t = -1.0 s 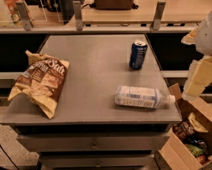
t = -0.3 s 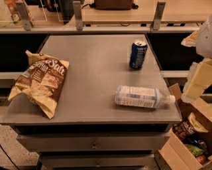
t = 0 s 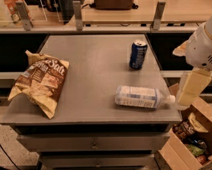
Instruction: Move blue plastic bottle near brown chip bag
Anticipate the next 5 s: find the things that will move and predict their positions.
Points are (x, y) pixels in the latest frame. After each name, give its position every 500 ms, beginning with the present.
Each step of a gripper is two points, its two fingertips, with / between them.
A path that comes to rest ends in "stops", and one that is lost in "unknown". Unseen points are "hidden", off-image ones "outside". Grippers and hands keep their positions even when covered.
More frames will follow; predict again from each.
clear plastic bottle with blue label: (143, 97) (143, 97) (143, 97) (143, 97) (141, 96) (140, 96) (128, 95) (111, 95) (95, 95) (81, 96) (76, 97)
robot gripper: (181, 108)/(174, 53) (169, 120)/(162, 66) (159, 125)/(152, 77) (151, 124)/(146, 84) (149, 118)/(144, 85) (147, 112)/(143, 86) (136, 109)/(132, 86) (121, 107)/(115, 86) (105, 106)/(99, 85) (92, 106)/(86, 85) (88, 107)/(82, 86)

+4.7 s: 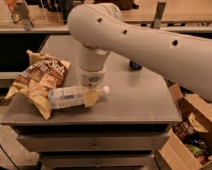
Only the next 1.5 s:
robot gripper: (89, 106)/(83, 86) (88, 107)/(82, 86) (89, 112)/(82, 84) (90, 116)/(83, 80)

